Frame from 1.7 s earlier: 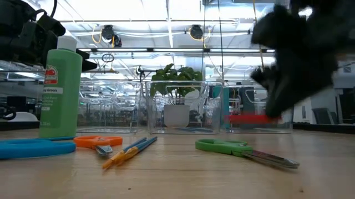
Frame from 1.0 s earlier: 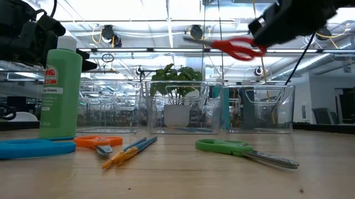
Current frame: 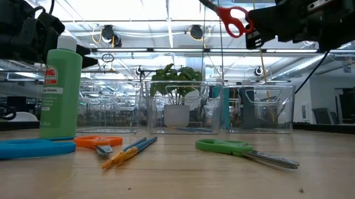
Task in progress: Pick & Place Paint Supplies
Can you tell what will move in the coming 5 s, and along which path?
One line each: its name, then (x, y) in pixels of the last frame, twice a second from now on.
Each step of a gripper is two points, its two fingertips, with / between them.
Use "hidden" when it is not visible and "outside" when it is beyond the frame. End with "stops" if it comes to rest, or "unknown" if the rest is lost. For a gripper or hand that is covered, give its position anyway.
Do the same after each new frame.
red scissors: (229, 15) (233, 14) (236, 11) (235, 11) (229, 23) (227, 34) (227, 32) (222, 31) (192, 28) (149, 41) (123, 82)
robot's left gripper: (98, 62)/(91, 52) (95, 20)/outside (103, 26)/(96, 3) outside outside (192, 17)/outside (222, 24)/(236, 5) (227, 28)/(235, 18) (218, 23)/(219, 21) (149, 37)/(150, 36) (121, 95)/(123, 94)
robot's right gripper: (245, 28)/(245, 28) (250, 24)/(250, 24) (250, 22)/(250, 22) (250, 21)/(250, 21) (240, 42)/(240, 42) (233, 48)/(233, 48) (233, 51)/(233, 51) (233, 52)/(233, 52) (233, 51)/(233, 51) (234, 48)/(235, 48) (234, 48)/(235, 49)

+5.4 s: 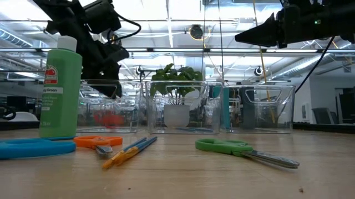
red scissors: (109, 116) (110, 128) stops
robot's left gripper: (117, 99)/(123, 97) (123, 86)/(132, 80) (121, 22)/(126, 10) outside (112, 14)/(113, 0) (104, 18)/(103, 2) (108, 27)/(107, 10) (104, 15)/outside (36, 59)/(30, 44) outside (46, 113)/(35, 109)
robot's right gripper: (234, 48)/(235, 49) (234, 48)/(235, 49) (235, 51)/(235, 51) (236, 42)/(234, 45) (244, 34)/(239, 41) (264, 27)/(258, 34) (269, 27)/(262, 35) stops

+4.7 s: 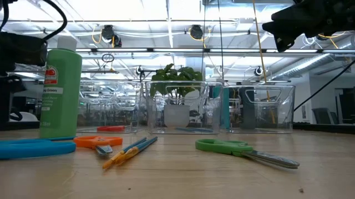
red scissors: (110, 128) (110, 128) (110, 128) (114, 128) (117, 128) stops
green paint bottle: (62, 90) (67, 90) (79, 90) (95, 91) (102, 91) (107, 90) (111, 89) (146, 59) (190, 33) (231, 53) (238, 56)
robot's left gripper: (5, 122)/outside (54, 112)/(41, 108) (76, 105)/(67, 102) (89, 108)/(86, 102) (97, 104)/(95, 94) (109, 94)/(103, 85) (117, 103)/(114, 99) (150, 33)/(150, 22) (192, 49)/(198, 42) (229, 69)/(239, 64) (235, 67)/(245, 61)
robot's right gripper: (269, 29)/(262, 36) (268, 31)/(261, 39) (268, 33)/(261, 40) (268, 33)/(261, 40) (268, 33)/(261, 40) (268, 33)/(261, 40) (268, 33)/(261, 40) (267, 32)/(261, 39) (267, 28)/(260, 35) (265, 28)/(256, 36) (248, 20)/(235, 34)

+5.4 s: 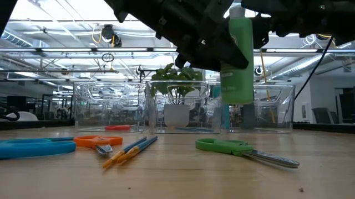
green paint bottle: (237, 57) (236, 59) (236, 59) (241, 58) (260, 51) (278, 44) (269, 35) (263, 41) (261, 56) (264, 75) (267, 92)
robot's left gripper: (234, 68)/(244, 63) (233, 70)/(243, 65) (232, 71)/(243, 66) (233, 72)/(248, 62) (211, 38)/(224, 18) (190, 33)/(198, 14) (162, 34)/(163, 12) (155, 45)/(156, 27) stops
robot's right gripper: (237, 19)/(227, 34) (229, 26)/(220, 41) (228, 28)/(223, 36) (229, 30)/(224, 37) (244, 24)/(239, 32) (263, 15)/(257, 23) (264, 7)/(258, 16) (259, 5)/(256, 11) (252, 34)/(252, 38) (254, 56)/(255, 59) (257, 76)/(258, 78)

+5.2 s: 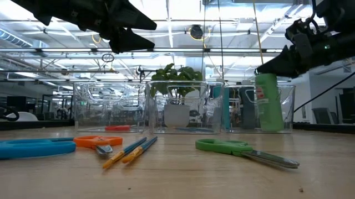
robot's left gripper: (155, 45)/(157, 26) (155, 45)/(157, 26) (155, 45)/(157, 26) (155, 46)/(157, 24) (155, 40)/(155, 8) (59, 12)/outside outside outside outside outside (23, 107)/(28, 118)
robot's right gripper: (257, 78)/(258, 79) (258, 79)/(259, 81) (258, 77)/(259, 80) (262, 57)/(262, 63) (271, 34)/(266, 42) (271, 34)/(266, 43) (271, 34)/(266, 43) (271, 34)/(266, 43) (271, 34)/(266, 43) (271, 35)/(266, 44) (270, 37)/(265, 45)

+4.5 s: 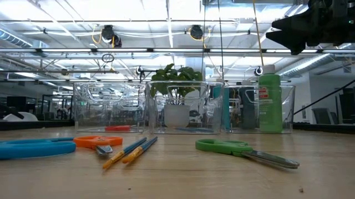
yellow paint bottle: hidden hidden (90, 90) (101, 91) (111, 92) (119, 93) stops
robot's left gripper: outside (23, 107)/(28, 118) (57, 106)/(68, 111) (74, 86)/(89, 87) (99, 94)/(112, 95) (103, 100)/(116, 104) (79, 100)/(86, 106) (60, 47)/(57, 30) (75, 37)/(65, 18) (84, 50)/(83, 37) (93, 75)/(92, 58)

